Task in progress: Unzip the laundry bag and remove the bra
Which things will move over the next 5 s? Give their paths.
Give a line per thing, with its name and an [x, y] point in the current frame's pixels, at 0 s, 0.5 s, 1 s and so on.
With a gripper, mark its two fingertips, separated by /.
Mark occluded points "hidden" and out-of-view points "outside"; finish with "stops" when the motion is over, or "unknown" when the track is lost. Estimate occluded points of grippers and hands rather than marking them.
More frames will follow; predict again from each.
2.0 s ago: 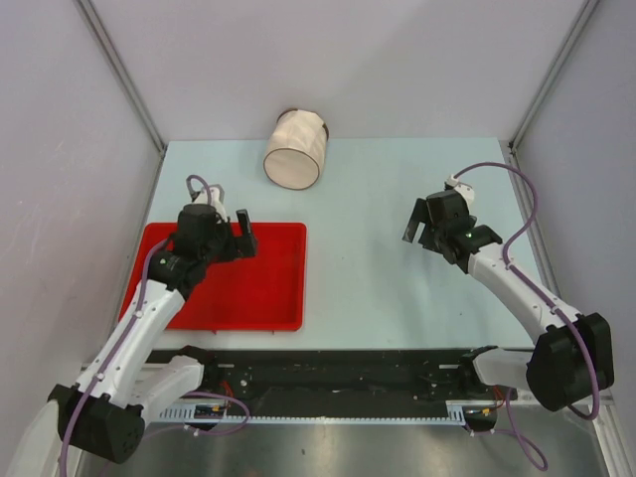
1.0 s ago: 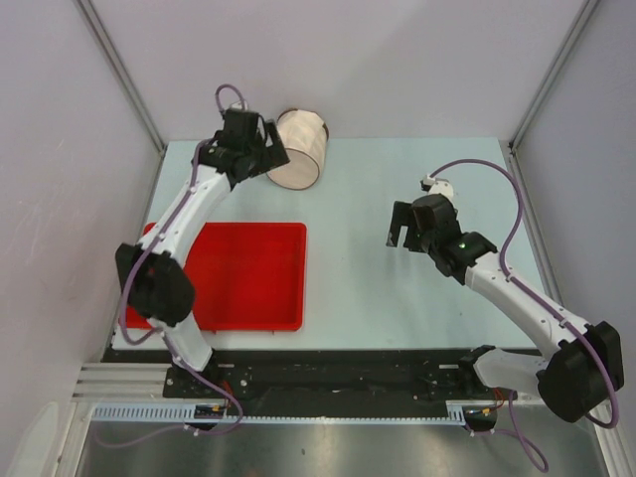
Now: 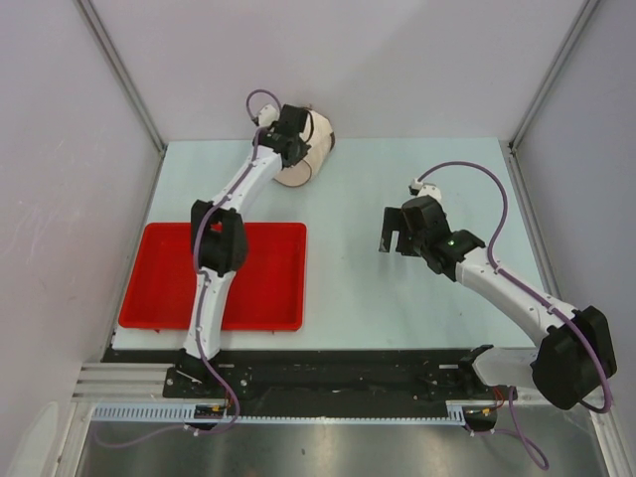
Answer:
beige cylindrical laundry bag: [305, 148] [344, 168] [386, 199] [410, 207] [408, 220] [387, 233] [388, 235] [383, 238] [356, 246] stops
robot's left gripper: [299, 155]/[299, 155] [329, 168]/[329, 168] [363, 197]/[363, 197] [358, 199]/[375, 198] [326, 194]/[354, 196] [315, 193]/[346, 198] [388, 231]/[416, 250] [404, 241]/[404, 241] [352, 250]/[372, 269] [378, 217]/[400, 242] [382, 223]/[396, 238]
robot's right gripper: [383, 240]/[417, 243] [427, 208]/[458, 219] [400, 210]/[429, 215] [426, 216]/[427, 216] [393, 224]/[427, 231] [454, 190]/[487, 209] [466, 228]/[491, 253] [453, 223]/[477, 246] [427, 229]/[452, 246] [430, 227]/[455, 244] [444, 230]/[468, 250]

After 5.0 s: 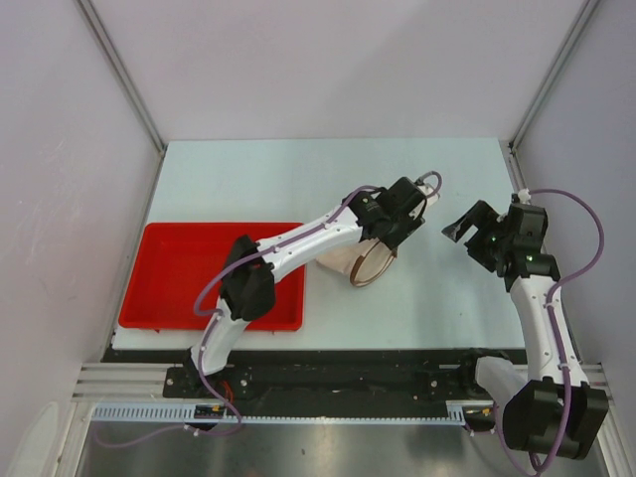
beige cylindrical laundry bag: [357, 249] [353, 252] [355, 247] [356, 235] [368, 249] [371, 250] [373, 257] [374, 258] [375, 259] [376, 259] [381, 256]
robot's left gripper: [382, 224]/[395, 238] [366, 227]/[384, 247] [364, 249]/[366, 251] [356, 244]/[356, 244] [367, 262]/[367, 262] [368, 264]/[368, 264] [368, 274]/[368, 274] [369, 274]/[369, 274] [369, 275]/[369, 275] [369, 275]/[369, 275] [373, 271]/[373, 271]
robot's right gripper: [445, 230]/[468, 250] [444, 232]/[468, 252] [442, 233]/[465, 253] [424, 224]/[444, 238] [384, 236]/[400, 244] [379, 238]/[386, 240] [372, 241]/[385, 241] [375, 260]/[387, 257] [377, 260]/[387, 257] [384, 255]/[384, 255] [407, 252]/[407, 252]

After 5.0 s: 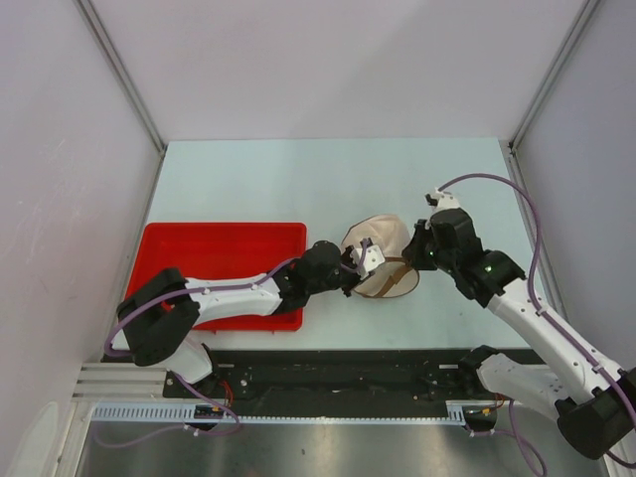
beige cylindrical laundry bag: [381, 256] [382, 255] [385, 259] [383, 262] [383, 264] [385, 264] [390, 261] [387, 263] [389, 267] stops
robot's left gripper: [373, 270]/[373, 270] [373, 270]/[373, 270] [365, 251]/[382, 281] [392, 217]/[410, 250] [395, 243]/[409, 272] [398, 249]/[414, 278] [406, 268]/[408, 270] [393, 272]/[393, 272] [383, 242]/[410, 271] [403, 247]/[425, 274] [410, 267]/[434, 289]
robot's right gripper: [405, 252]/[405, 252] [427, 257]/[427, 257] [420, 252]/[420, 252] [416, 250]/[416, 250] [416, 249]/[416, 249] [417, 251]/[417, 251] [420, 252]/[420, 252] [437, 267]/[437, 267] [429, 253]/[429, 253] [424, 250]/[424, 250] [424, 251]/[424, 251]

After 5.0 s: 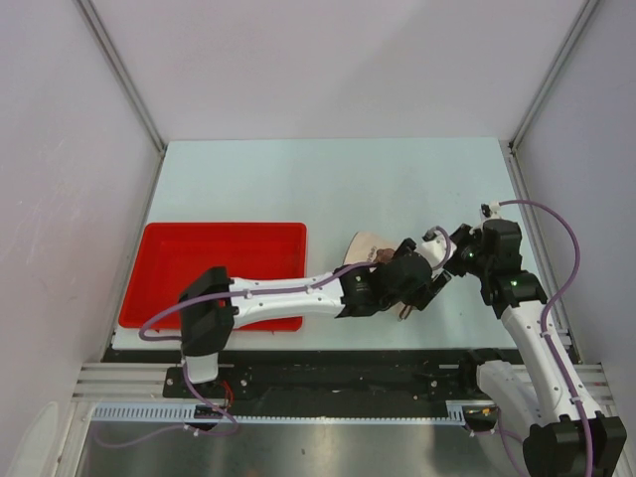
beige cylindrical laundry bag: [391, 271] [395, 255] [389, 258] [389, 268] [394, 284] [395, 280] [395, 276] [392, 264] [385, 263] stops
robot's left gripper: [412, 266]/[433, 286] [412, 269]/[412, 269] [382, 260]/[382, 260] [370, 244]/[401, 268] [403, 257]/[430, 281] [388, 275]/[411, 296] [364, 318]/[378, 333] [360, 255]/[377, 267] [348, 259]/[376, 283] [384, 268]/[410, 291] [408, 267]/[408, 267]
robot's right gripper: [424, 251]/[424, 251] [442, 250]/[442, 250] [431, 255]/[431, 255] [422, 246]/[422, 246] [420, 244]/[420, 244] [427, 245]/[427, 245] [427, 245]/[427, 245] [423, 253]/[423, 253] stops

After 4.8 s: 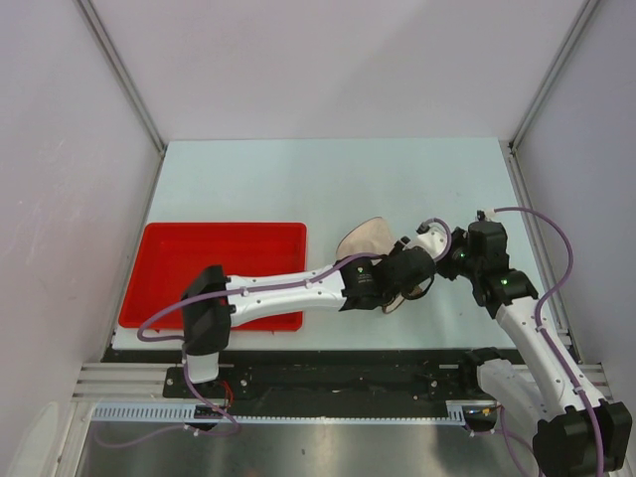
beige cylindrical laundry bag: [383, 263] [397, 257] [400, 255] [397, 257] [393, 256] [393, 254] [399, 253] [400, 254] [396, 253] [386, 239] [406, 221]
mustard yellow bra: hidden hidden hidden hidden hidden hidden hidden hidden [399, 264] [390, 248] [403, 213]
robot's left gripper: [402, 265]/[411, 273] [397, 263]/[397, 263] [397, 257]/[424, 284] [416, 262]/[433, 285] [415, 268]/[415, 269] [403, 267]/[403, 268] [401, 238]/[422, 255] [367, 227]/[393, 242] [365, 254]/[385, 267] [366, 264]/[392, 286] [361, 243]/[390, 264]
robot's right gripper: [418, 254]/[418, 254] [445, 254]/[445, 254] [439, 258]/[439, 258] [436, 257]/[436, 257] [439, 255]/[439, 255] [432, 256]/[432, 256] [442, 242]/[459, 260] [414, 262]/[443, 277] [422, 272]/[423, 273] [410, 251]/[411, 251] [414, 227]/[415, 228]

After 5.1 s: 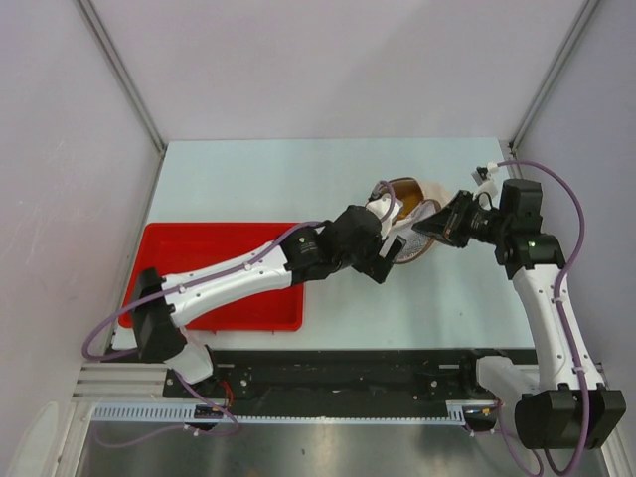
beige cylindrical laundry bag: [409, 219] [398, 221] [366, 233] [361, 239] [362, 243] [367, 244] [365, 243] [356, 234] stops
mustard yellow bra: [405, 209] [385, 218] [353, 224] [346, 230] [347, 235] [355, 236] [351, 234] [337, 222] [299, 200] [219, 230] [239, 267]
robot's left gripper: [361, 243]/[391, 263] [323, 217]/[352, 228] [329, 221]/[356, 229] [338, 235]/[357, 239] [337, 235]/[356, 234] [341, 251]/[365, 250] [358, 249]/[358, 249] [332, 200]/[332, 200] [278, 158]/[278, 158] [212, 173]/[212, 173] [201, 232]/[233, 219]
robot's right gripper: [415, 226]/[415, 227] [411, 222]/[411, 222] [387, 236]/[387, 236] [384, 244]/[384, 244] stops

